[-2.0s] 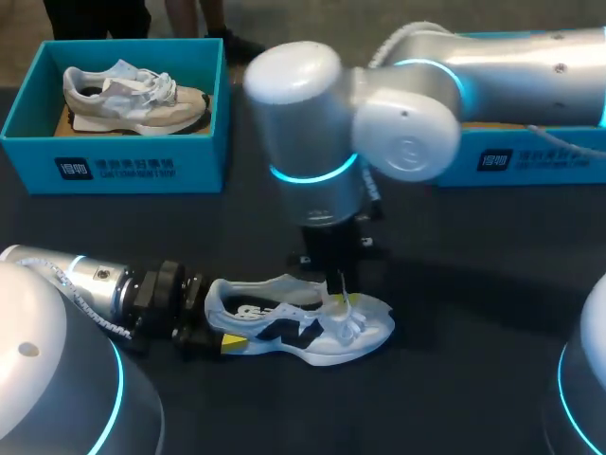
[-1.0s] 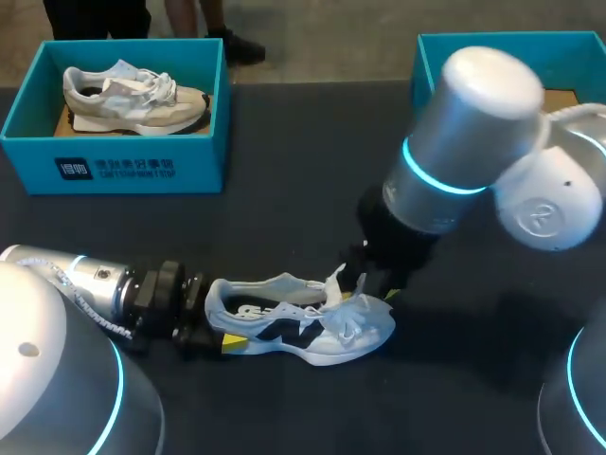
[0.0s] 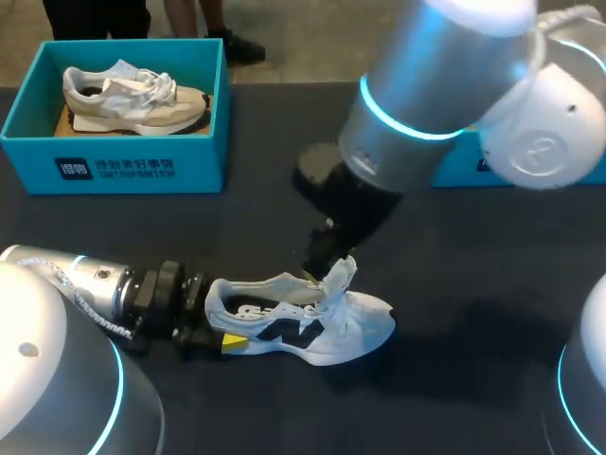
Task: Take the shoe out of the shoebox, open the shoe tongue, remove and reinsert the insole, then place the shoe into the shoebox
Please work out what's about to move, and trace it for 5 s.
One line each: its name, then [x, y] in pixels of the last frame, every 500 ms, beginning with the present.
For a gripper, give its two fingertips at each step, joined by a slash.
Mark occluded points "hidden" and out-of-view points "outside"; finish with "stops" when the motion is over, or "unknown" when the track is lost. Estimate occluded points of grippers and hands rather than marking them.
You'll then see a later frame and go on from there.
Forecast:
robot's right gripper: [314, 281]/[340, 258] [305, 273]/[305, 272] [295, 275]/[295, 275] [277, 279]/[277, 279] [256, 294]/[256, 294] [256, 302]/[256, 302] [278, 305]/[278, 305] [293, 307]/[293, 307] [302, 316]/[304, 300] [300, 321]/[303, 306] [299, 330]/[301, 320]

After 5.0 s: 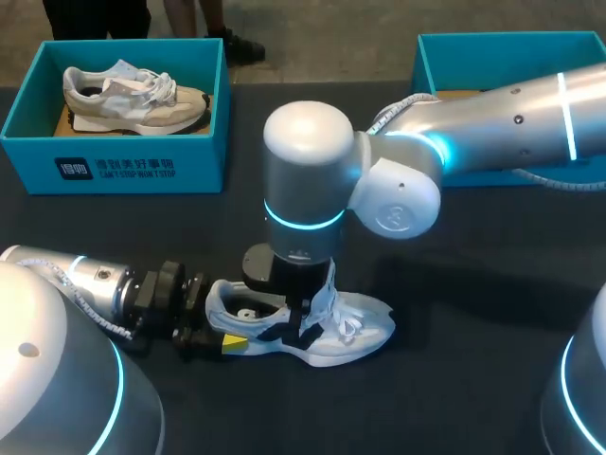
robot's right gripper: [299, 330]/[301, 320] [297, 329]/[298, 326] [298, 322]/[298, 322] [302, 315]/[302, 315] [307, 316]/[307, 311] [284, 317]/[286, 295] [289, 320]/[294, 300] [292, 324]/[298, 303] [293, 328]/[298, 309] [294, 333]/[297, 322] [293, 327]/[293, 327]

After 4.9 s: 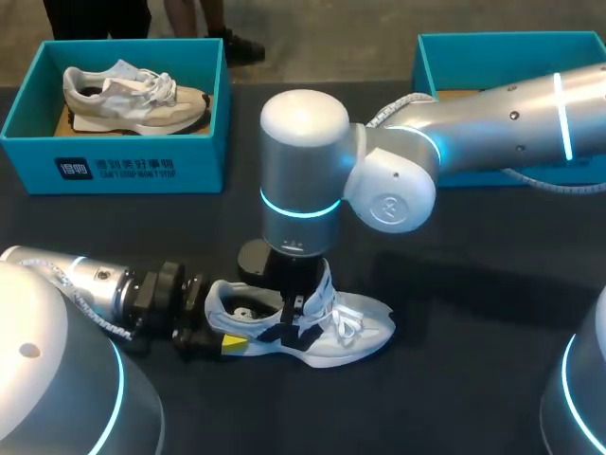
black insole: [299, 324] [299, 322] [299, 320] [298, 318] [298, 317] [298, 317] [298, 317] [298, 317] [296, 315] [293, 311] [284, 308]
robot's right gripper: [293, 327]/[293, 327] [297, 319]/[297, 319] [305, 313]/[305, 313] [302, 306]/[302, 306] [286, 309]/[291, 286] [275, 298]/[279, 276] [261, 299]/[264, 281] [263, 305]/[265, 295] [260, 297]/[260, 296] [258, 291]/[258, 290] [245, 297]/[243, 288]

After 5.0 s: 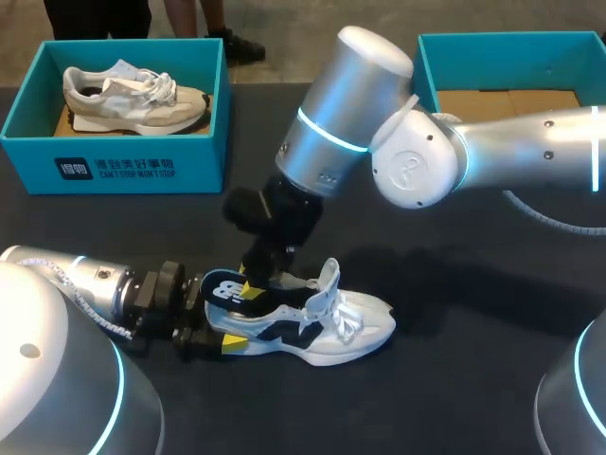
black insole: [284, 308] [284, 307] [284, 307] [284, 307] [275, 301] [265, 281] [253, 273] [249, 242] [248, 222] [261, 212] [285, 192]
robot's right gripper: [245, 297]/[243, 288] [259, 296]/[257, 289] [261, 296]/[260, 286] [255, 304]/[254, 296] [247, 296]/[247, 294] [240, 269]/[240, 268] [229, 262]/[229, 261] [212, 229]/[212, 227] [230, 209]/[230, 208] [220, 186]/[220, 185] [243, 154]/[243, 153]

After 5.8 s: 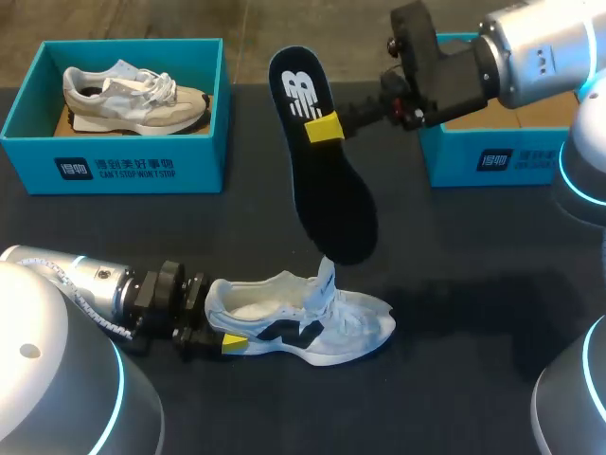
black insole: [324, 160] [345, 152] [376, 156] [412, 169] [449, 181] [459, 199] [461, 210] [465, 202] [463, 191] [460, 181] [456, 177]
robot's right gripper: [307, 133]/[307, 133] [317, 121]/[317, 120] [370, 128]/[370, 127] [418, 130]/[418, 130] [450, 149]/[450, 149] [444, 163]/[444, 162] [447, 178]/[447, 178] [454, 159]/[454, 159] [458, 155]/[458, 155] [452, 150]/[452, 149] [450, 145]/[449, 144]

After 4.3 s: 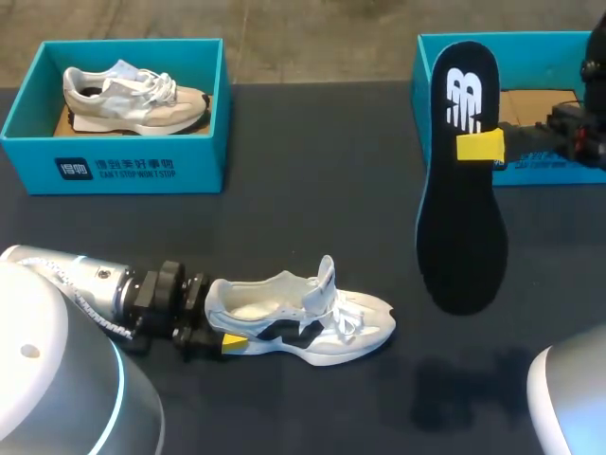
robot's left gripper: [255, 302]/[246, 340] [256, 302]/[246, 340] [254, 298]/[243, 340] [243, 298]/[233, 340] [228, 294]/[215, 336] [206, 282]/[193, 324] [201, 277]/[185, 317] [203, 272]/[184, 310] [212, 271]/[194, 311] [234, 251]/[215, 292] [266, 248]/[248, 288]

